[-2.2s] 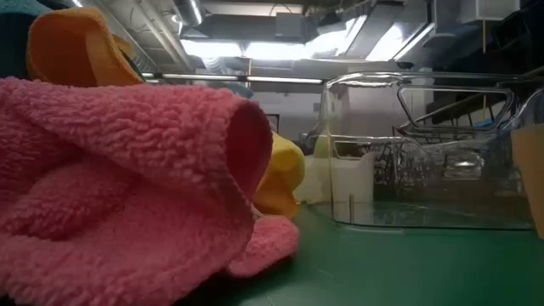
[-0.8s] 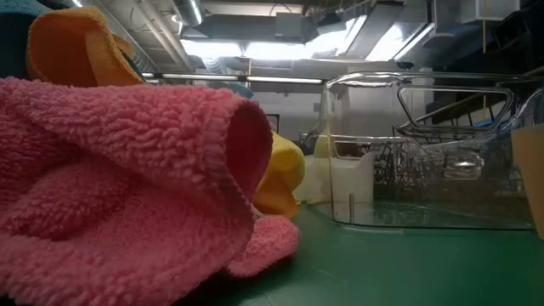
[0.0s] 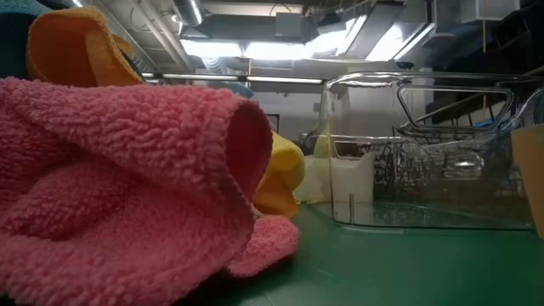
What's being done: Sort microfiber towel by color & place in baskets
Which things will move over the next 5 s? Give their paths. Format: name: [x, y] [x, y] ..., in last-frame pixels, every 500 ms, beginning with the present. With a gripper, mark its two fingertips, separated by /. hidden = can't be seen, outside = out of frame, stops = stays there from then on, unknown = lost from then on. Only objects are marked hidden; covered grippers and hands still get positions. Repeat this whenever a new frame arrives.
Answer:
robot's left gripper: [135, 68]/[135, 68] [142, 64]/[142, 64] [146, 49]/[139, 38] [142, 51]/[136, 36] [109, 41]/[105, 17] [37, 77]/[41, 54] [22, 78]/[27, 56] outside outside [58, 68]/[58, 67] [143, 11]/[143, 10]
robot's right gripper: [457, 63]/[440, 73] [457, 62]/[440, 73] [457, 62]/[440, 73] [457, 62]/[440, 73] [457, 62]/[440, 73] [457, 62]/[440, 73] [457, 62]/[440, 73] [457, 62]/[440, 73] [457, 62]/[440, 73] [459, 36]/[441, 49] [459, 12]/[443, 28]

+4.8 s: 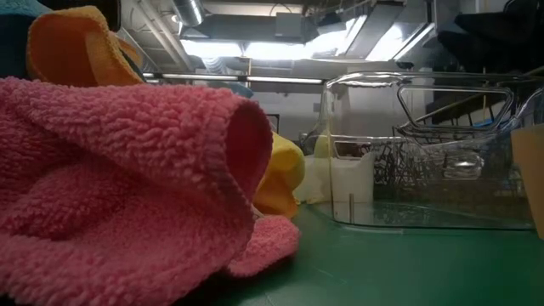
orange towel: hidden [132, 36] [166, 21] [212, 21] [314, 51] [337, 89] [328, 115] [313, 144] [304, 156] [305, 162] [306, 165]
orange towel: [108, 77] [115, 75] [130, 71] [140, 83] stops
robot's left gripper: [95, 42]/[95, 41] outside outside outside outside outside [330, 23]/[330, 23] [307, 78]/[307, 78] [307, 121]/[307, 121] [308, 146]/[308, 146] [308, 142]/[311, 142]
robot's right gripper: [463, 15]/[445, 31] [455, 11]/[440, 27] [449, 23]/[436, 38] [445, 43]/[432, 56] [444, 55]/[431, 67] [443, 62]/[431, 73] stops

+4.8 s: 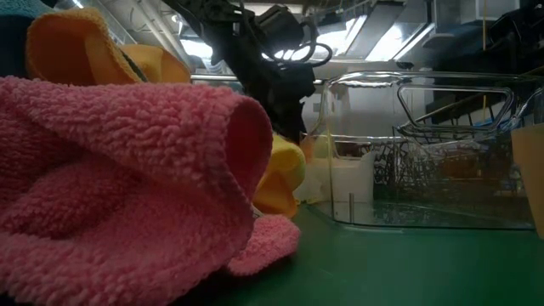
yellow towel: [255, 167] [255, 167] [255, 167] [255, 167] [255, 167] [257, 167] [259, 151] [264, 127] [273, 118] [284, 106] [297, 92]
robot's left gripper: [307, 146]/[309, 146] [312, 115]/[317, 113] [269, 93]/[270, 90] [232, 94]/[228, 92] [224, 108]/[217, 109] [239, 123]/[234, 125] [246, 113]/[246, 113] [285, 63]/[285, 63] [304, 49]/[304, 49] [316, 39]/[316, 39] [329, 18]/[329, 18]
robot's right gripper: [444, 65]/[431, 75] [444, 64]/[431, 75] [444, 64]/[432, 75] [444, 64]/[432, 75] [444, 64]/[432, 75] [444, 61]/[432, 72] [446, 35]/[434, 48] [442, 15]/[430, 31] [396, 11]/[388, 25] [341, 22]/[338, 35] [324, 16]/[322, 28]

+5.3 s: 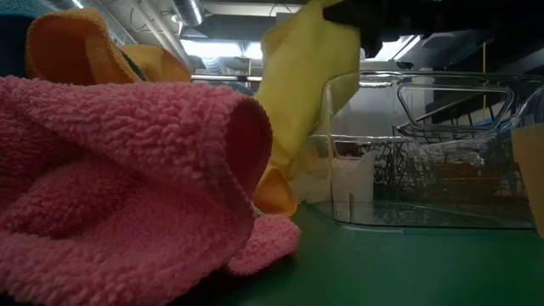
yellow towel: [304, 83] [309, 76] [318, 71] [352, 65] [392, 61] [425, 50] [498, 56] [508, 132] [494, 144] [478, 168] [478, 168]
robot's left gripper: outside outside outside [268, 10]/[268, 4] [265, 65]/[263, 59] [264, 84]/[263, 79] [265, 83]/[264, 78] [265, 84]/[263, 78] [265, 82]/[266, 76] [185, 53]/[184, 35] [124, 46]/[122, 27]
robot's right gripper: [324, 13]/[322, 26] [323, 16]/[323, 17] [327, 22]/[327, 22] [355, 24]/[355, 24] [394, 35]/[394, 35] outside [494, 2]/[494, 2] [494, 85]/[493, 86] [487, 85]/[486, 97] [488, 76]/[487, 104] [488, 77]/[487, 103]

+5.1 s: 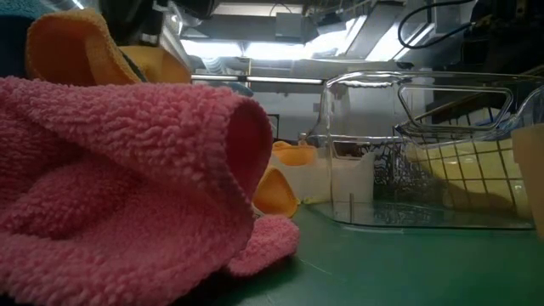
orange towel: [142, 85] [145, 86] [159, 79] [174, 69] [202, 64] [278, 78] [313, 59] [337, 49] [341, 87] [345, 122] [342, 136]
robot's left gripper: [106, 42]/[104, 22] [116, 65]/[114, 50] [136, 102]/[135, 92] [172, 75]/[172, 75] outside outside outside outside outside [318, 72]/[318, 72] [280, 138]/[280, 138]
robot's right gripper: [488, 77]/[487, 103] [487, 78]/[486, 104] [487, 78]/[486, 104] [484, 77]/[484, 103] [450, 62]/[448, 87] [449, 63]/[448, 88] [449, 63]/[448, 88] [446, 68]/[446, 91] stops

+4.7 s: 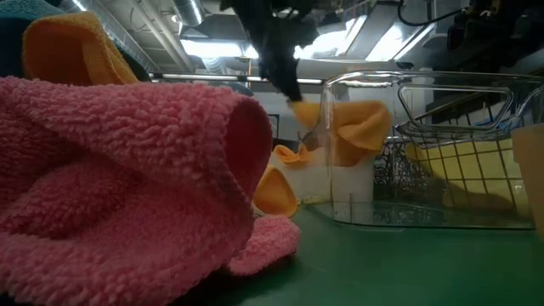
orange towel: [345, 134] [340, 137] [335, 139] [333, 139] [333, 139] [333, 139] [332, 139] [327, 142] [323, 147] [321, 151] [320, 153]
robot's left gripper: [299, 105]/[299, 105] [279, 147]/[279, 147] [290, 131]/[292, 132] [317, 91]/[320, 89] [350, 74]/[352, 71] [345, 102]/[348, 104] [342, 115]/[343, 116] [332, 118]/[332, 118] [318, 143]/[318, 143] [313, 154]/[314, 155] [309, 146]/[313, 147]

